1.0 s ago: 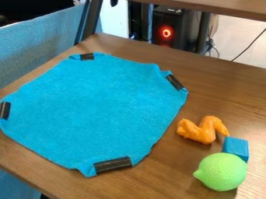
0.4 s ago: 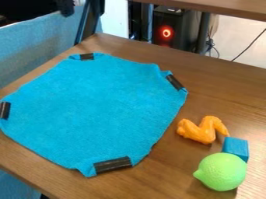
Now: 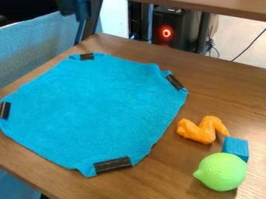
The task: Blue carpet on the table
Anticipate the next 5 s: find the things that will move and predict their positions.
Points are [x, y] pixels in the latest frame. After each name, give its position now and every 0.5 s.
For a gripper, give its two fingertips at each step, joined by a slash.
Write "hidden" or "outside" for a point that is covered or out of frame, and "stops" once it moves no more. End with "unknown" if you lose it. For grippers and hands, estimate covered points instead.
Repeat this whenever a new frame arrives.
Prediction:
blue cloth with black taped corners: [92, 109] [92, 109] [92, 109] [92, 109] [92, 109] [92, 109] [92, 109] [91, 105] [91, 100] [92, 105] [92, 114]
black robot gripper: [66, 15]/[83, 21] [60, 16]/[73, 29] [59, 21]/[73, 36] [65, 32]/[78, 47] [69, 39]/[81, 53] [74, 45]/[86, 59] [75, 48]/[86, 61] [80, 56]/[85, 59] [82, 42]/[86, 44] [93, 58]/[97, 60] [101, 94]/[103, 98]

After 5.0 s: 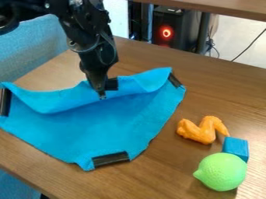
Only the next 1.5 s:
blue cloth with black taped corners: [92, 114] [93, 117] [94, 121] [95, 123]
black robot gripper: [101, 94]/[103, 98] [104, 116]/[107, 122] [115, 144]/[118, 150] [120, 156]/[130, 155]

